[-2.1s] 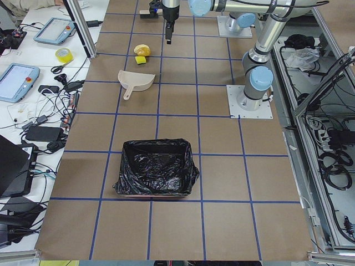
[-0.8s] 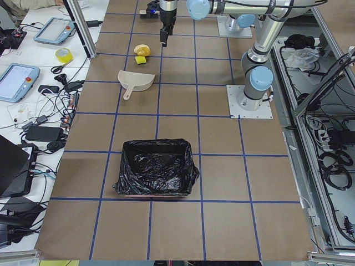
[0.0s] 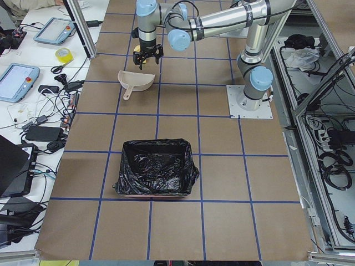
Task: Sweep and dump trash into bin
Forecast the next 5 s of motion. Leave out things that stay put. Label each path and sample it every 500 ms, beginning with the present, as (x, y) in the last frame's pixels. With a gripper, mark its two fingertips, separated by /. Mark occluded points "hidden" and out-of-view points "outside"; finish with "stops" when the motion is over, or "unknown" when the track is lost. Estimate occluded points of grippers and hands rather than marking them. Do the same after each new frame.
hand brush with black bristles: hidden hidden (154, 13) (154, 13) (154, 13) (154, 13) (154, 13) (154, 13) (152, 16) (150, 20) (149, 25)
robot's left gripper: (142, 69)/(157, 64) (130, 79)/(146, 78) (124, 86)/(138, 86) (121, 89)/(136, 89) (122, 92)/(136, 91) (122, 94)/(136, 93) (123, 97)/(136, 96) (125, 97)/(134, 96) stops
robot's right gripper: outside outside outside (163, 6)/outside (165, 12)/(163, 5) (167, 13)/(165, 7) (167, 13)/(166, 9) (166, 13)/(166, 11) (165, 11)/(164, 10) (162, 18)/(162, 16) (163, 28)/(163, 26)

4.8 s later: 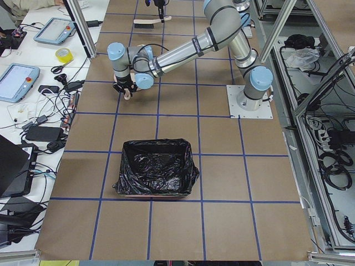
hand brush with black bristles: (149, 22) (149, 29) (150, 36) (149, 43) (148, 47) hidden (151, 71) (152, 71) (152, 66) (149, 48) (146, 29)
toy croissant: (141, 48) hidden hidden hidden hidden hidden hidden hidden hidden hidden (137, 74)
robot's right gripper: (163, 24)/(163, 22) (165, 34)/(165, 32) (165, 42)/(166, 40) (163, 44)/(163, 42) (162, 51)/(162, 48) (162, 60)/(162, 57) (164, 71)/(165, 69) (165, 77)/(166, 75) (165, 72)/(166, 70) (161, 53)/(163, 50) (160, 31)/(161, 29)

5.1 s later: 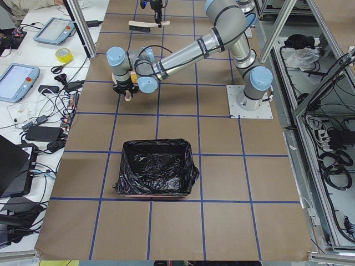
beige dustpan: (136, 83) (139, 92) (148, 113) (158, 137) (159, 151) (157, 162) (154, 172) (151, 172) (148, 170) (149, 166) (152, 159)
hand brush with black bristles: (146, 25) (145, 15) (146, 13) (148, 11) (149, 11) (150, 12) (152, 13) stops
yellow sponge: hidden hidden hidden hidden hidden hidden (149, 167) (151, 165) (153, 162) (154, 165) (153, 175)
yellow-brown toy potato: (137, 78) (140, 87) (150, 109) (161, 133) (164, 145) (164, 151) (164, 158) (163, 162) (162, 166) (161, 169) (161, 171)
toy croissant: (137, 74) (140, 83) (151, 104) (163, 127) (165, 139) (163, 148) (161, 156) stops
robot's left gripper: (126, 97)/(132, 97) (129, 108)/(135, 108) (136, 128)/(144, 128) (147, 158)/(155, 159) (142, 178)/(151, 179) (136, 185)/(145, 186) (132, 187)/(141, 189) (126, 177)/(135, 180) (120, 170)/(129, 174) (126, 163)/(135, 167) (130, 159)/(138, 162)
robot's right gripper: (160, 28)/(160, 26) (158, 17)/(159, 15) (158, 14)/(158, 13) (160, 12)/(160, 10) (162, 12)/(162, 10) (164, 13)/(164, 11) (163, 14)/(164, 10) (163, 13)/(163, 7) (160, 6)/outside (159, 2)/outside outside

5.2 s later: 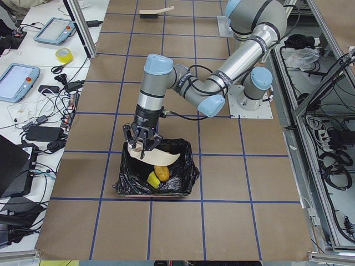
beige dustpan: (154, 156) (148, 127) (142, 99) (139, 85) (137, 81) stops
robot's left gripper: (133, 155)/(141, 158) (131, 135)/(139, 137) (126, 109)/(133, 110) (126, 95)/(132, 95) (127, 90)/(133, 90) (127, 92)/(133, 92) (128, 92)/(133, 92) (129, 93)/(134, 93) (129, 93)/(134, 94) (129, 93)/(134, 93) (126, 92)/(137, 92)

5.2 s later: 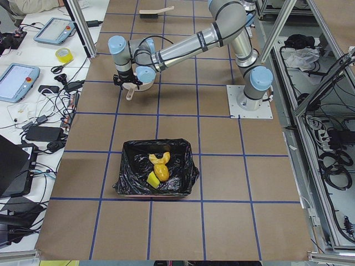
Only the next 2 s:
robot's left gripper: (123, 89)/(138, 88) (126, 69)/(141, 67) (134, 57)/(148, 52) (145, 47)/(157, 39) (160, 44)/(167, 33)

